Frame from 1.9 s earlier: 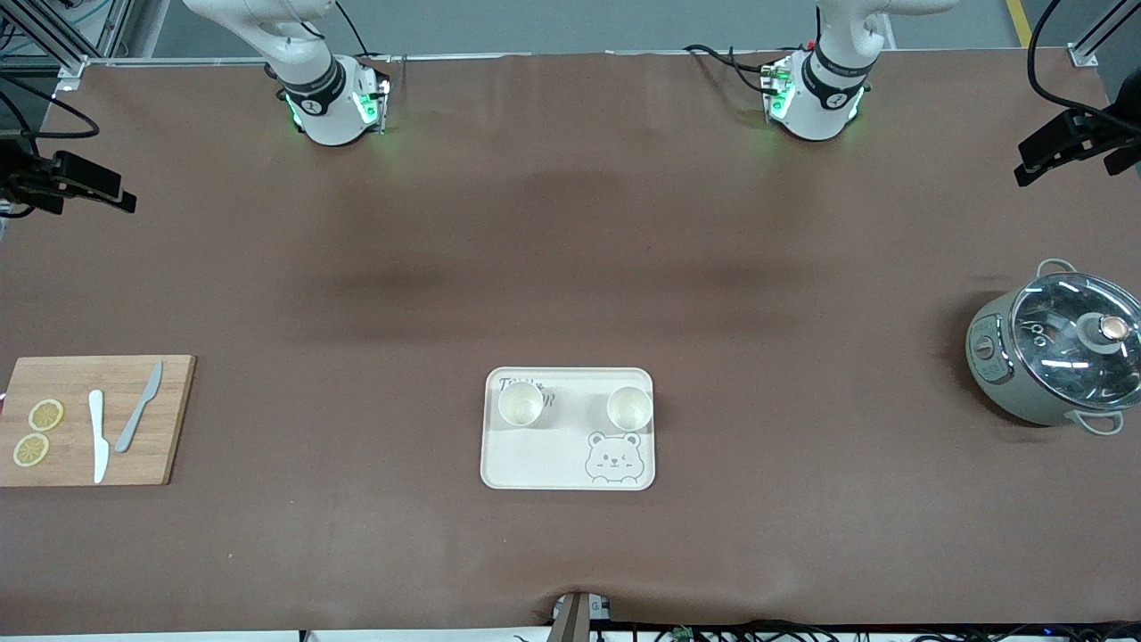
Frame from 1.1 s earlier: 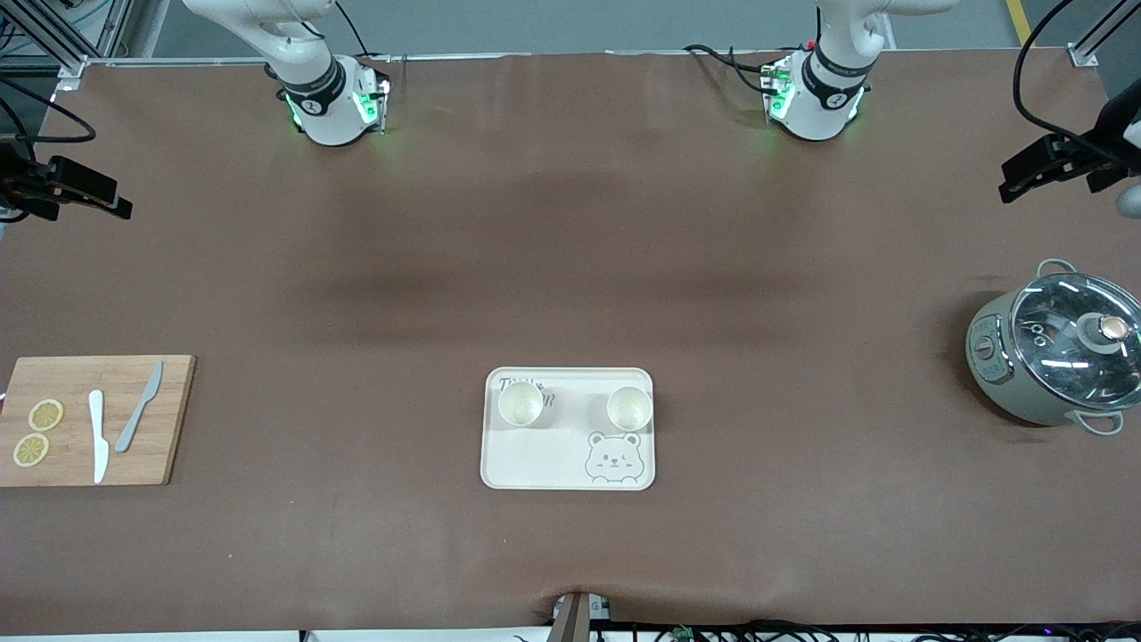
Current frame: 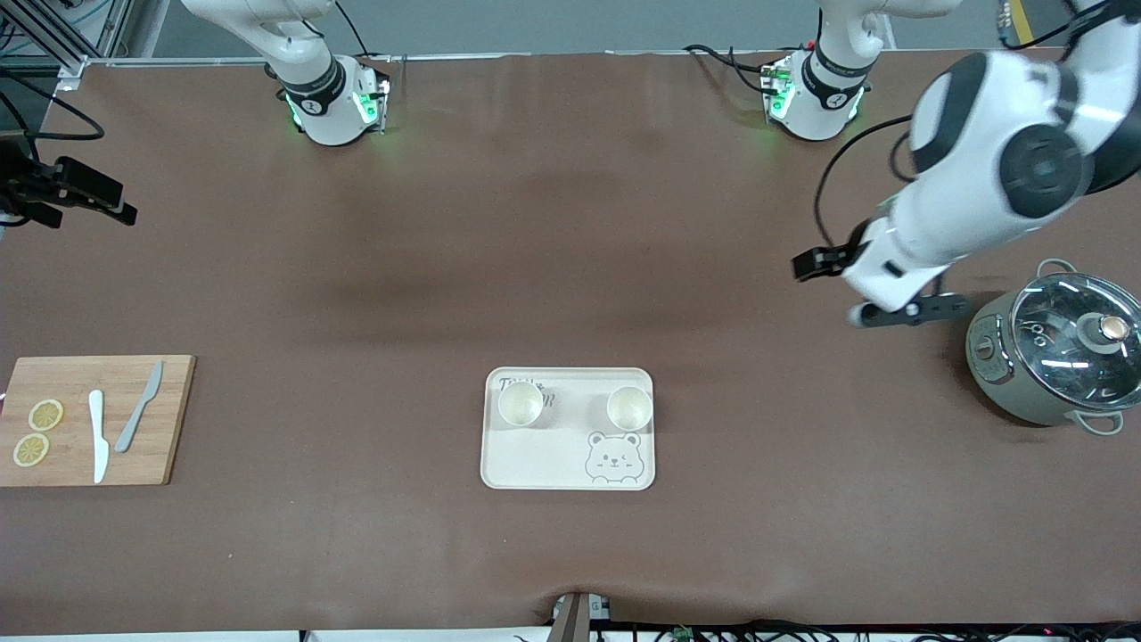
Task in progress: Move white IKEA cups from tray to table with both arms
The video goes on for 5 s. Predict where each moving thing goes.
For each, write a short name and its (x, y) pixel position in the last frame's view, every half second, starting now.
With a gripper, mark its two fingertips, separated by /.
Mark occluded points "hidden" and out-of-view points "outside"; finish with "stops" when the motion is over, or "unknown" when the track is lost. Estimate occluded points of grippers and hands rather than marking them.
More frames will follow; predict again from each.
white cup: (629, 408) (629, 408) (629, 408) (629, 408) (629, 408) (636, 419) (714, 410) (797, 388) (821, 380) stops
robot's left gripper: (801, 276)/(861, 270) (688, 330)/(738, 316) (653, 381)/(699, 365) (641, 411)/(677, 398) (639, 406)/(649, 402) (640, 417)/(642, 417) (732, 411)/(734, 410) (821, 388)/(822, 387) (843, 377)/(844, 377) (834, 379)/(836, 379) (831, 380)/(835, 379)
robot's right gripper: (64, 222)/(133, 218) (70, 223)/(138, 220) (67, 225)/(135, 222) (88, 234)/(155, 230) (116, 258)/(178, 258) (202, 305)/(257, 318) (361, 358)/(403, 384) (433, 370)/(472, 399) (475, 374)/(511, 403) (491, 380)/(517, 401) (510, 395)/(511, 396)

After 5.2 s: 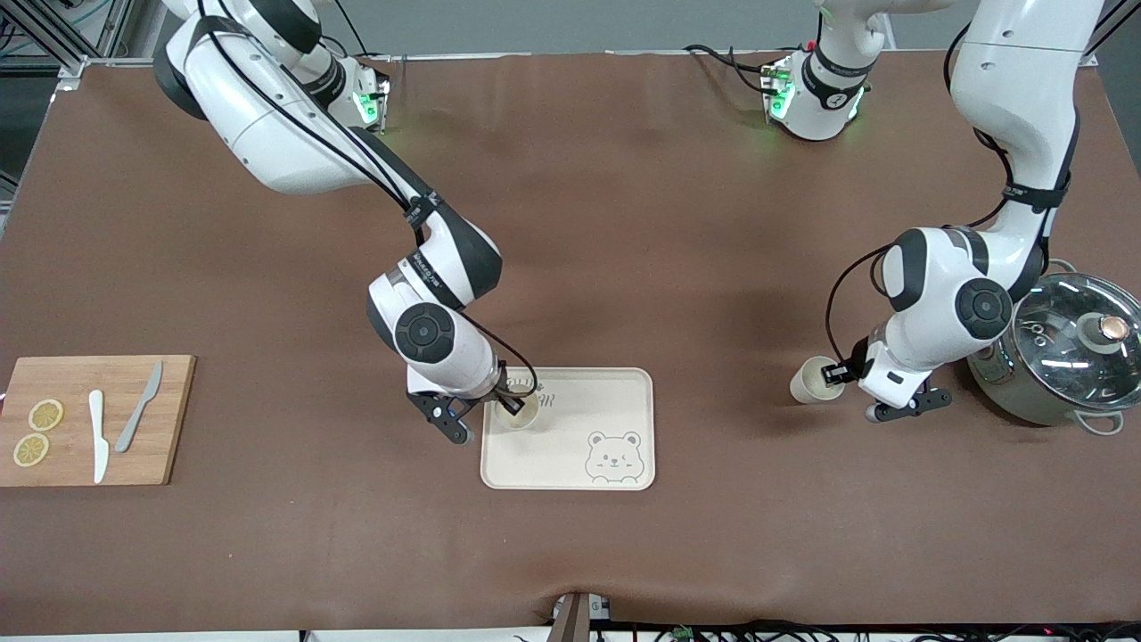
white cup: (517, 405) (444, 379) (370, 354) (303, 331) (288, 327) (286, 323) stops
robot's left gripper: (828, 383)/(843, 380) (853, 390)/(901, 382) (897, 376)/(954, 368) (934, 335)/(997, 327) (965, 309)/(1032, 300) (982, 257)/(1052, 249) (978, 229)/(1051, 225) (970, 214)/(1045, 213) (987, 209)/(1068, 205) stops
robot's right gripper: (505, 394)/(506, 395) (463, 389)/(464, 390) (377, 363)/(379, 363) (281, 327)/(282, 328) (261, 325)/(262, 325) (270, 322)/(271, 322) (254, 321)/(269, 321) (211, 348)/(263, 347) (201, 384)/(261, 378) (122, 334)/(188, 331) (62, 244)/(134, 243)

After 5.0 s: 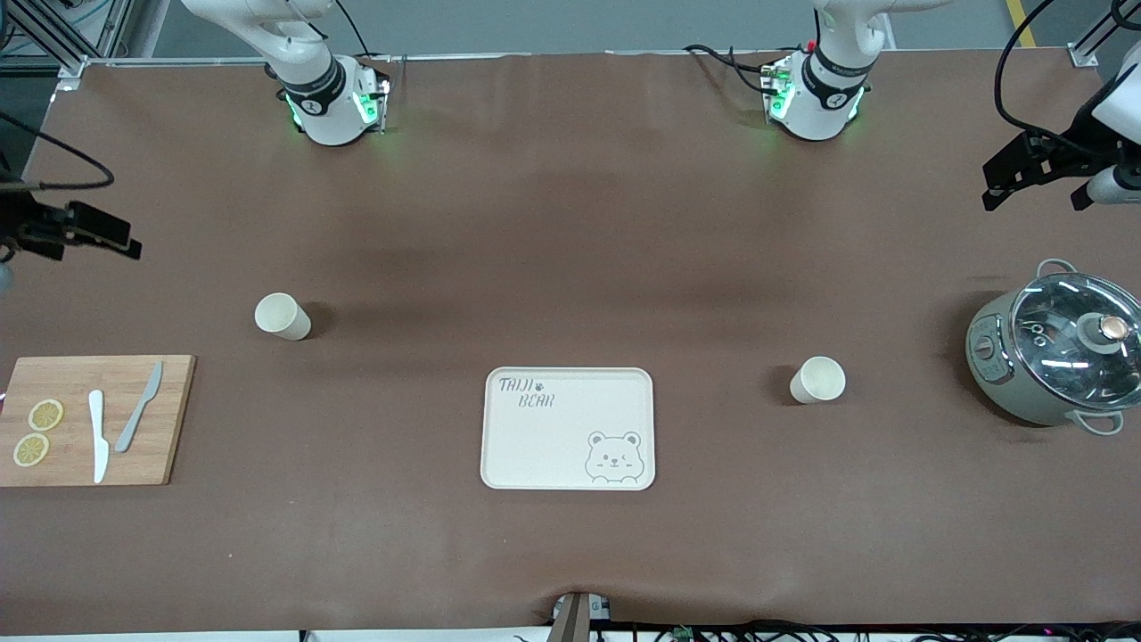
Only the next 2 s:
robot's right gripper: (65, 252)/(137, 251) (59, 214)/(131, 213) (35, 216)/(111, 207) stops

